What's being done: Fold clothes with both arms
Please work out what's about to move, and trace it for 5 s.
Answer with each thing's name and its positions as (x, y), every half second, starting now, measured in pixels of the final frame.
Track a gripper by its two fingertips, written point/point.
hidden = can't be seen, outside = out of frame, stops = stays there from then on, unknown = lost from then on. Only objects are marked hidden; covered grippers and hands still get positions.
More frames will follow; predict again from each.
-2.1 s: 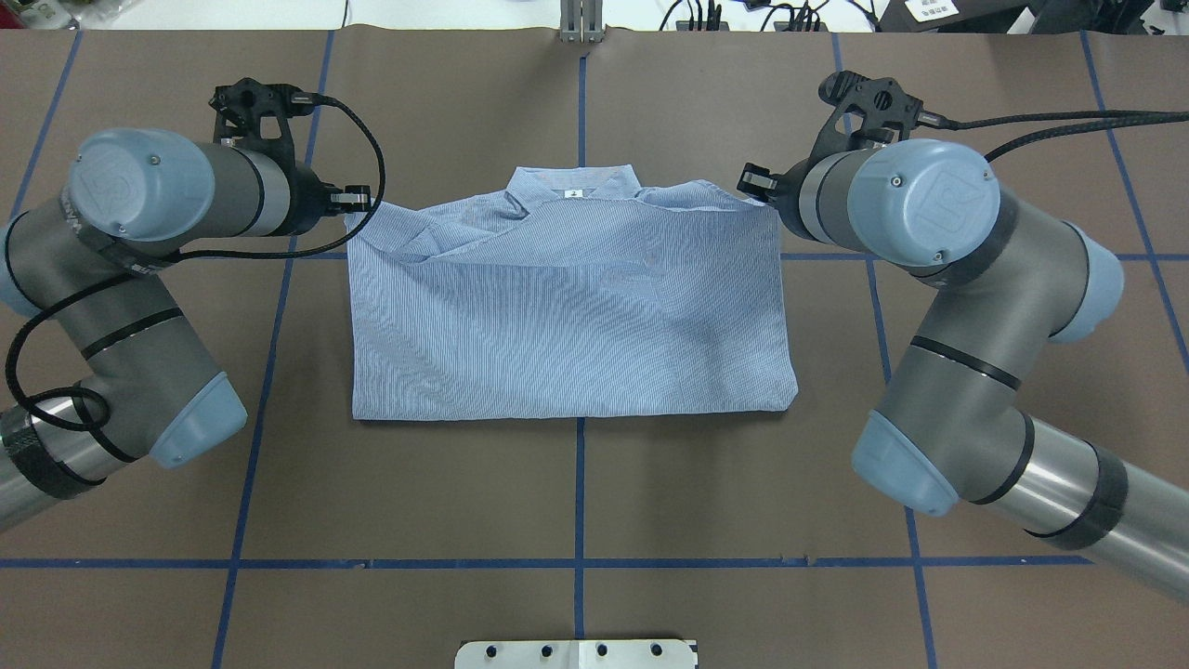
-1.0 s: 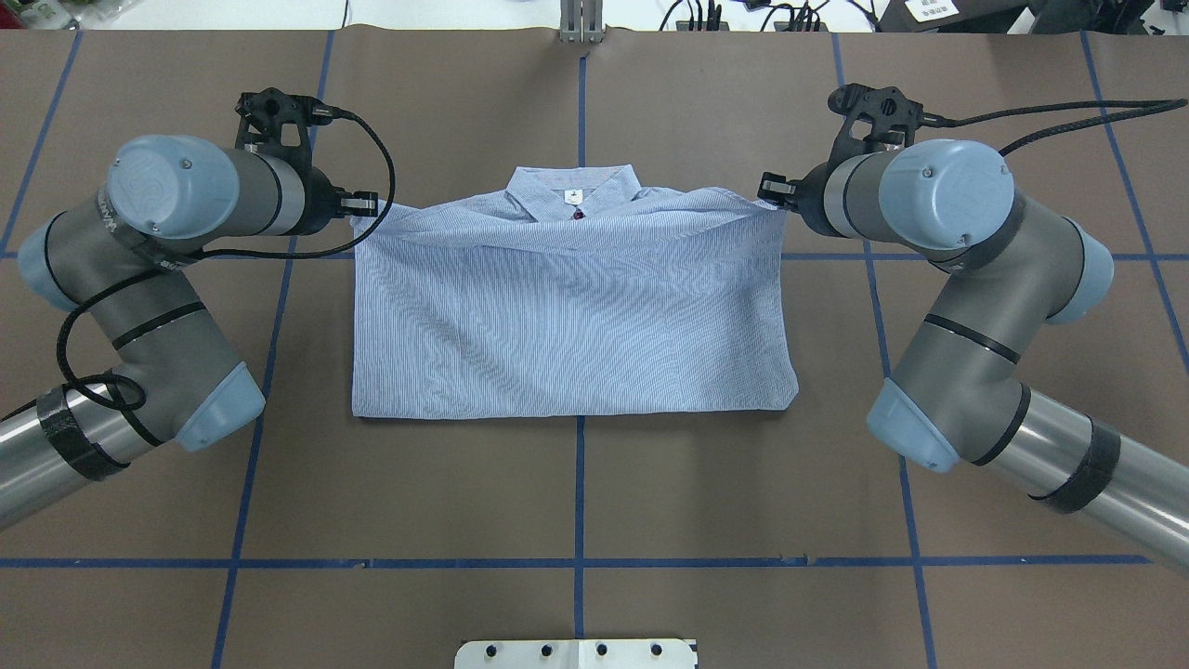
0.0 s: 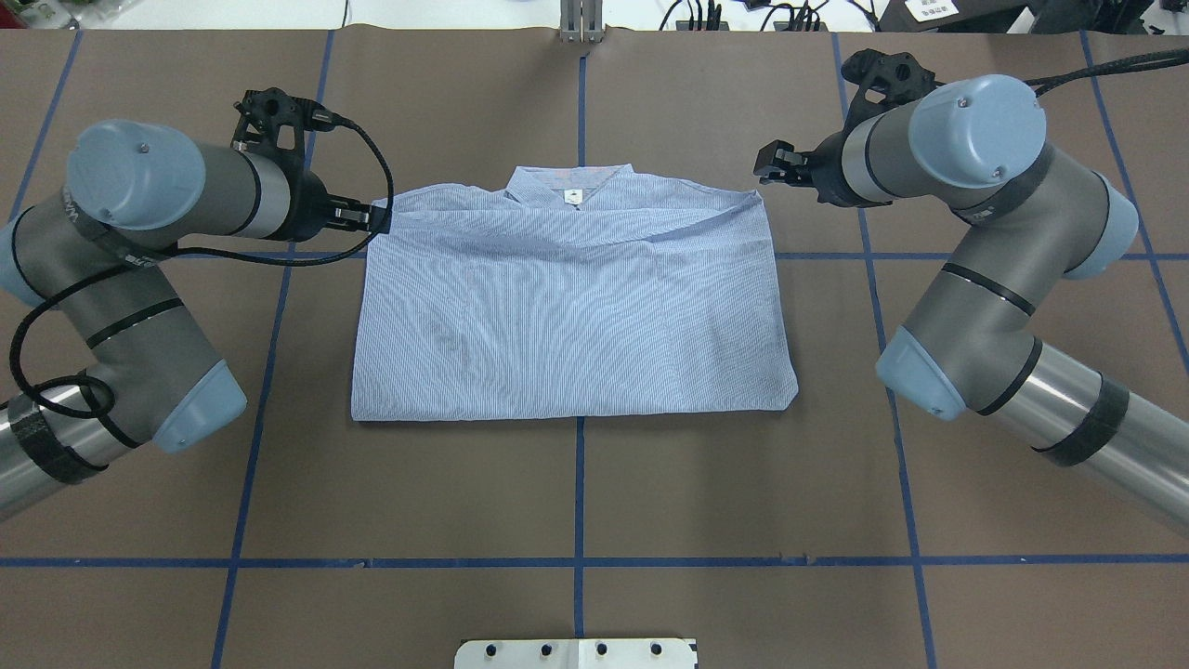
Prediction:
light blue striped shirt: (572, 299) (572, 299) (572, 299) (572, 299) (572, 299) (566, 298) (538, 290) (494, 257) (485, 237) stops
robot's left gripper: (344, 214)/(387, 222) (304, 289)/(364, 302) (340, 371)/(396, 378) (356, 381)/(389, 385) (362, 387)/(383, 389) (364, 381)/(364, 381) (301, 268)/(301, 268) (317, 131)/(318, 132) (360, 79)/(361, 79) (316, 75)/(358, 84) (282, 86)/(342, 100)
robot's right gripper: (766, 178)/(817, 194) (774, 174)/(839, 195) (774, 172)/(840, 193) (774, 170)/(840, 191) (774, 169)/(839, 190) (773, 171)/(838, 192) (771, 174)/(837, 195) (769, 172)/(834, 193) (762, 173)/(828, 195) (719, 191)/(785, 217) (642, 272)/(702, 306)

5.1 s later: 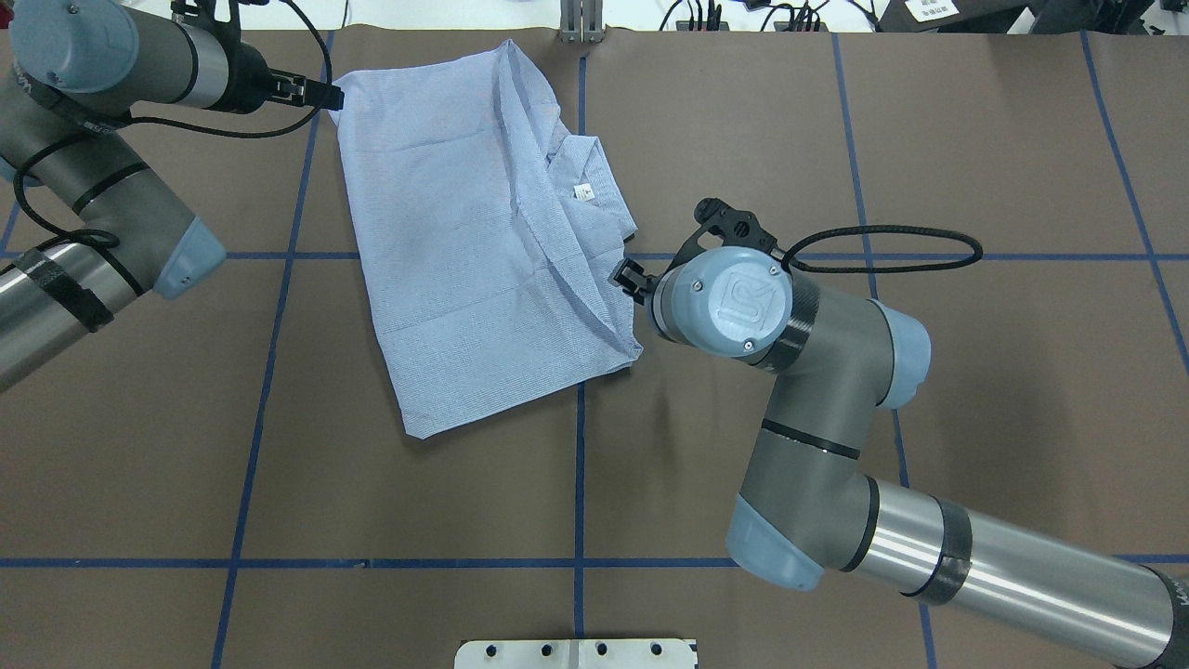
light blue striped shirt: (485, 236) (485, 236) (485, 236) (485, 236) (485, 236) (485, 236) (485, 236) (498, 249) (517, 274) (526, 292) (527, 293)
robot's left gripper: (281, 87)/(341, 101) (281, 88)/(341, 101) (278, 94)/(338, 108) (277, 96)/(338, 110) (278, 97)/(338, 111) (278, 98)/(338, 111) (279, 99)/(339, 113) (280, 99)/(340, 113) (286, 99)/(345, 113) (359, 189)/(417, 193) (386, 347)/(441, 330)
robot's right gripper: (632, 289)/(688, 326) (618, 323)/(665, 367) (601, 327)/(643, 368) (600, 339)/(639, 375) (598, 337)/(635, 371) (588, 335)/(619, 365) (594, 340)/(603, 349) (615, 338)/(617, 340) (640, 380)/(642, 382) (636, 404)/(638, 405) (639, 394)/(642, 396)

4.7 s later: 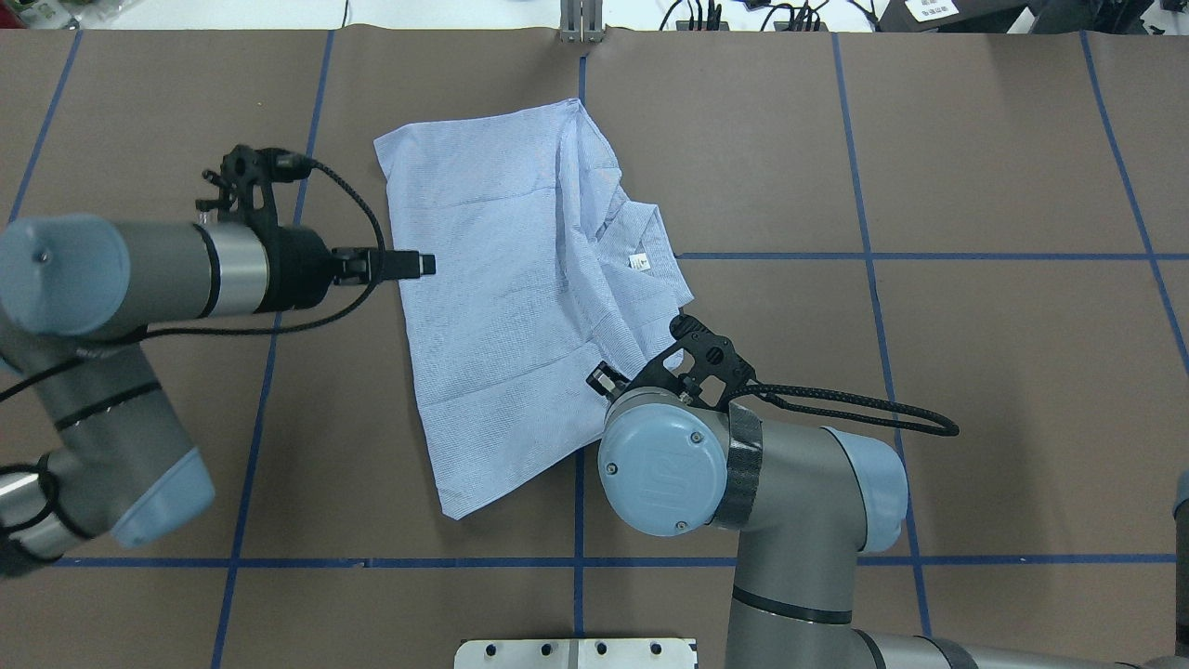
light blue striped shirt: (526, 292) (527, 293) (528, 294) (528, 294) (528, 294) (528, 294) (529, 296) (539, 327) (554, 366) (559, 363) (561, 346)
robot's left gripper: (376, 263)/(433, 262) (400, 392)/(451, 363) (420, 461)/(469, 427) (431, 497)/(480, 466) (445, 505)/(491, 476) (466, 509)/(502, 486) (487, 496)/(488, 494) (483, 493)/(484, 492) (466, 493)/(467, 492) (453, 369)/(454, 368) (464, 274)/(465, 274)
robot's right gripper: (637, 400)/(639, 402) (641, 391)/(644, 393) (644, 388)/(646, 389) (645, 386)/(647, 388) (645, 386)/(647, 388) (645, 386)/(647, 388) (649, 386)/(651, 388) (668, 410)/(670, 412) (714, 465)/(717, 467) (702, 413)/(705, 415) (669, 317)/(672, 319)

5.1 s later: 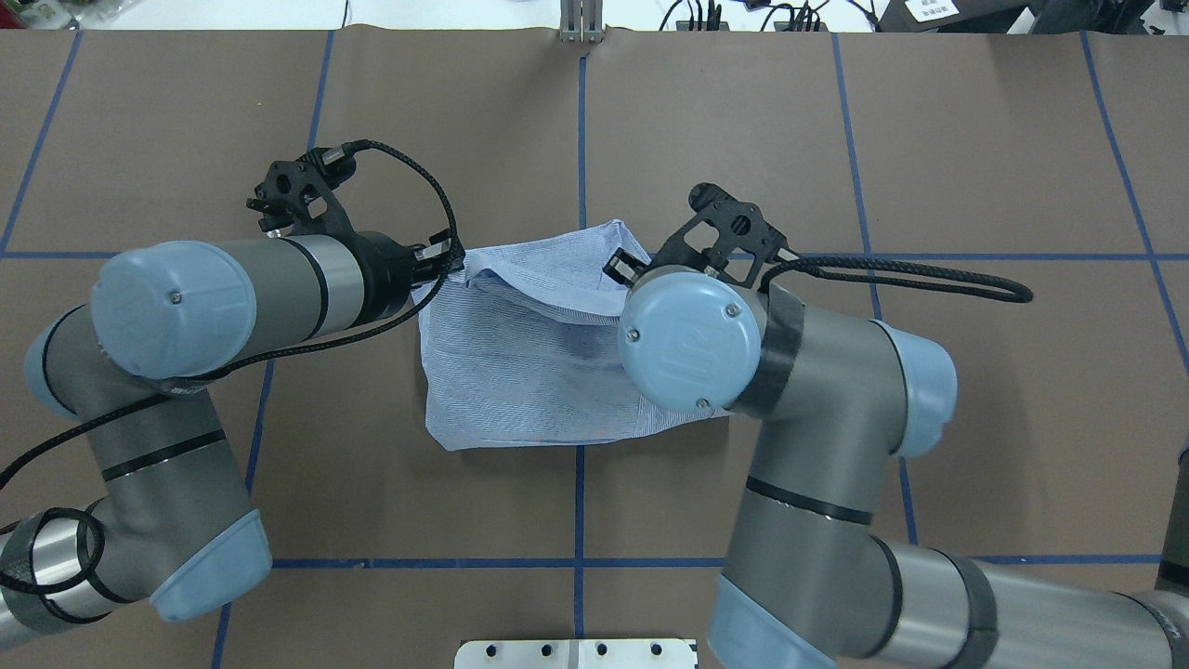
robot's left gripper: (458, 262)/(459, 261) (453, 255)/(453, 255) (435, 264)/(448, 260) (395, 250)/(456, 247) (279, 224)/(348, 242) (62, 171)/(132, 214) outside/(26, 234) outside outside outside outside
robot's right gripper: (660, 292)/(663, 294) (618, 236)/(621, 238) (614, 240)/(617, 242) (601, 199)/(648, 222) (716, 173)/(788, 191) (971, 177)/(1051, 173) outside outside outside outside outside

